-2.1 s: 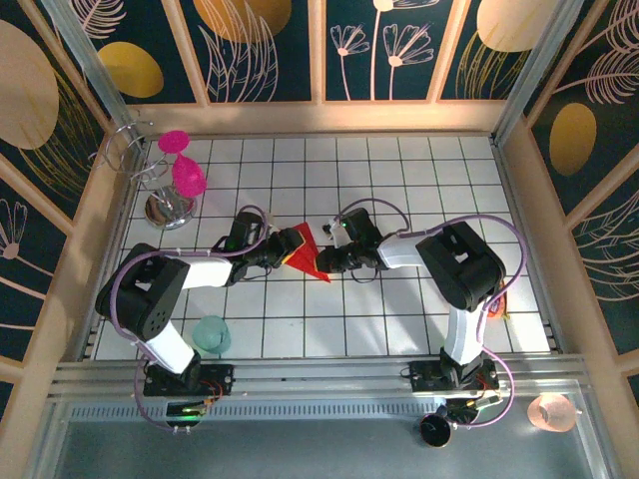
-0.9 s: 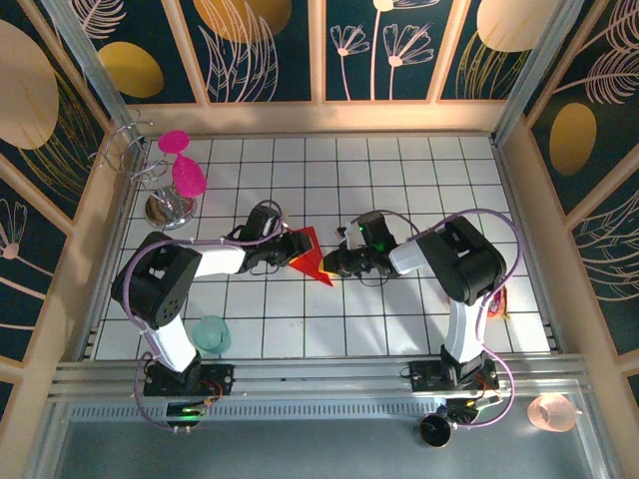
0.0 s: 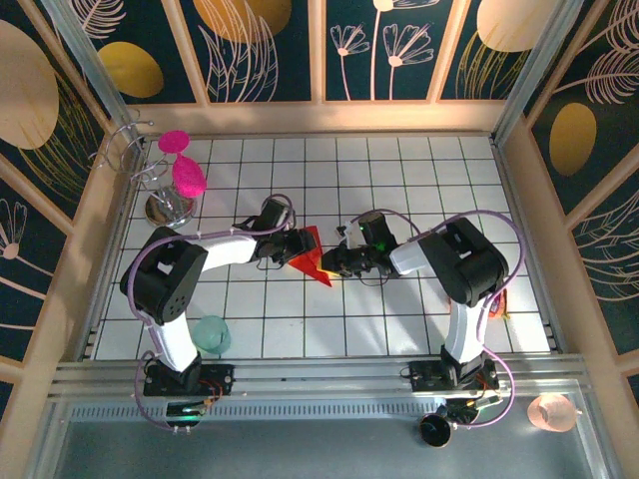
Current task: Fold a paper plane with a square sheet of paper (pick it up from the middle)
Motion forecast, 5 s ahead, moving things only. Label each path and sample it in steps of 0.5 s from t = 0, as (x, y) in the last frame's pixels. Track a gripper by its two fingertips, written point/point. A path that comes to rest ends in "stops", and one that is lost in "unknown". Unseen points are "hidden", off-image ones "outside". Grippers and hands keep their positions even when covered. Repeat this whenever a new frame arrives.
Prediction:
robot's left gripper: (296, 254)/(310, 247) (295, 254)/(311, 247) (295, 254)/(312, 246) (294, 239)/(313, 231) (310, 242)/(317, 239) (315, 247)/(318, 246) stops

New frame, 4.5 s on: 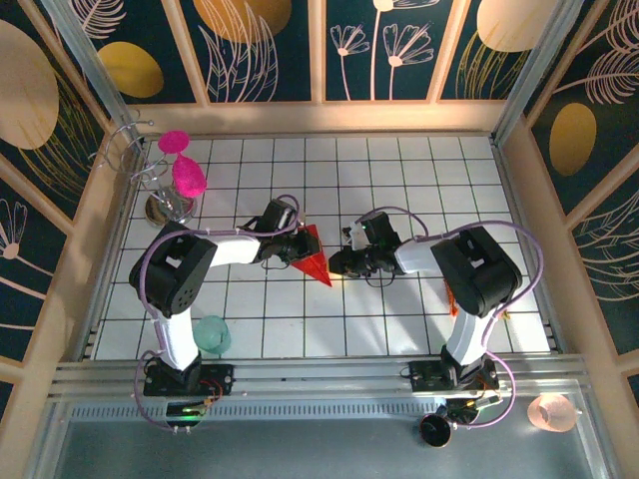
robot's right gripper: (326, 269)/(329, 270) (319, 262)/(322, 262) (319, 271)/(321, 271) (320, 273)/(322, 273) (321, 273)/(322, 274) (323, 277)/(325, 277) (335, 288)/(337, 288) (327, 268)/(327, 268) (323, 274)/(323, 274) (335, 289)/(335, 289) (322, 262)/(322, 262)

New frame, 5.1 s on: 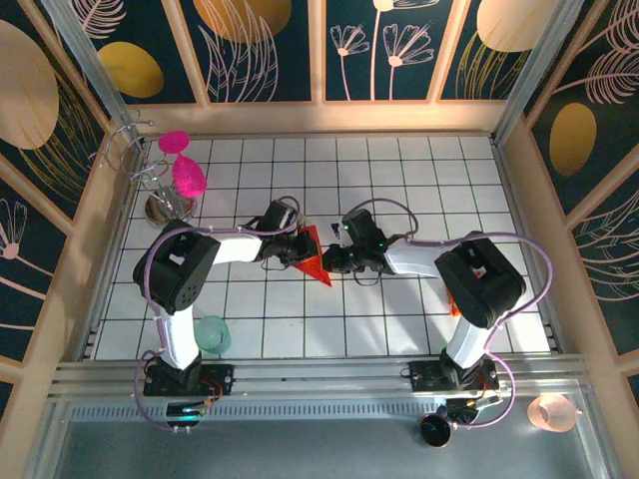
robot's left gripper: (315, 254)/(316, 253) (315, 248)/(317, 247) (317, 248)/(318, 248) (315, 255)/(316, 255) (302, 242)/(304, 241) (286, 227)/(288, 226) (281, 222)/(284, 221) (273, 219)/(278, 217) (284, 236)/(293, 229) stops
robot's right gripper: (322, 264)/(322, 264) (322, 268)/(322, 268) (322, 268)/(322, 268) (323, 268)/(323, 268) (324, 266)/(324, 266) (324, 263)/(324, 263) (325, 262)/(326, 262) (328, 262)/(329, 262) (327, 232)/(335, 234) (317, 233)/(323, 234) (317, 239)/(319, 239)

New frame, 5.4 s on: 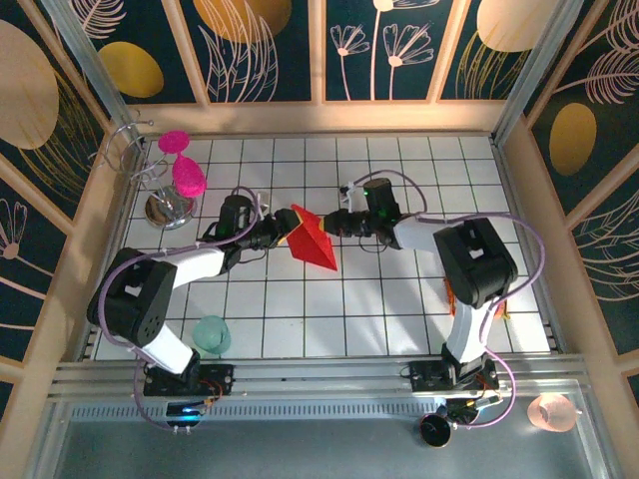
red folded paper: (310, 237) (312, 207) (313, 201) (314, 200) (315, 199) (297, 185) (287, 179) (306, 198) (313, 213) (313, 219) (316, 226)
robot's left gripper: (291, 230)/(301, 220) (305, 212)/(311, 205) (314, 212)/(318, 208) (319, 207)/(320, 206) (319, 211)/(319, 210) (296, 191)/(297, 191) (289, 197)/(290, 198) (302, 219)/(302, 219) (307, 227)/(313, 231) (330, 233)/(345, 237) (303, 225)/(323, 227)
robot's right gripper: (320, 225)/(320, 225) (326, 196)/(326, 196) (324, 191)/(324, 191) (325, 192)/(325, 192) (334, 192)/(336, 196) (373, 187)/(384, 193) (399, 193)/(413, 202) (414, 212)/(427, 222) (418, 212)/(430, 223) (410, 207)/(434, 226) (393, 211)/(415, 229)

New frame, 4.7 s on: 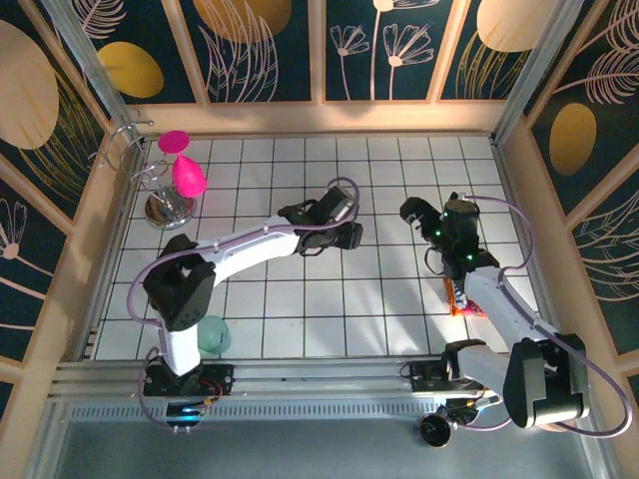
red folded paper: hidden (316, 226) (318, 226) (322, 230) (323, 239) (326, 243) (326, 243) (324, 242) (323, 242) (329, 235) (332, 232)
robot's left gripper: (334, 229)/(353, 234) (294, 222)/(314, 222) (296, 222)/(314, 223) (303, 230)/(316, 228) (303, 248)/(311, 242) (307, 252)/(314, 245) (307, 252)/(314, 245) (307, 252)/(315, 245) (303, 252)/(313, 244) (299, 234)/(316, 231) (308, 237)/(326, 245)
robot's right gripper: (408, 205)/(431, 224) (385, 213)/(407, 229) (374, 220)/(395, 236) (367, 220)/(387, 237) (352, 229)/(364, 244) (335, 250)/(343, 261) (331, 249)/(337, 258) (331, 247)/(335, 252) (333, 248)/(334, 250) (339, 240)/(339, 240) (342, 235)/(342, 235)

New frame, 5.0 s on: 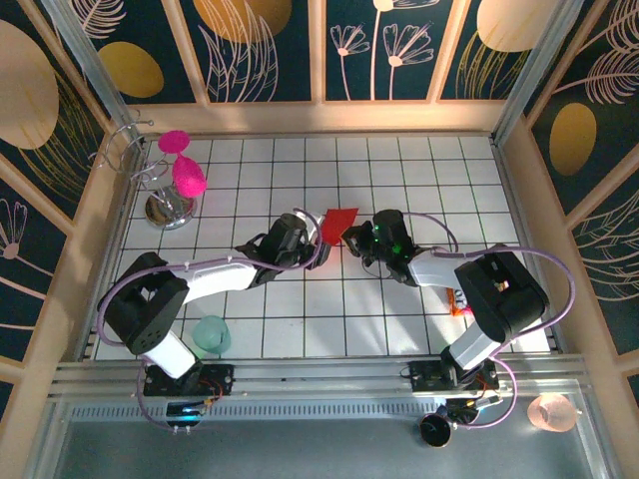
red folded paper: (332, 232) (332, 234) (332, 236) (333, 239) (331, 244) (336, 246) (339, 247) stops
robot's left gripper: (308, 237)/(326, 246) (319, 241)/(332, 252) (320, 244)/(328, 253) (322, 248)/(328, 253) (322, 259)/(326, 263) (326, 264)/(329, 266) (332, 259)/(332, 259) (336, 264)/(336, 264) (338, 258)/(338, 258) stops
robot's right gripper: (342, 235)/(342, 235) (340, 236)/(340, 237) (340, 237)/(340, 237) (340, 240)/(340, 240) (343, 234)/(348, 246) (356, 227)/(363, 241) (363, 228)/(376, 241) (353, 235)/(369, 245) (348, 240)/(363, 247) stops

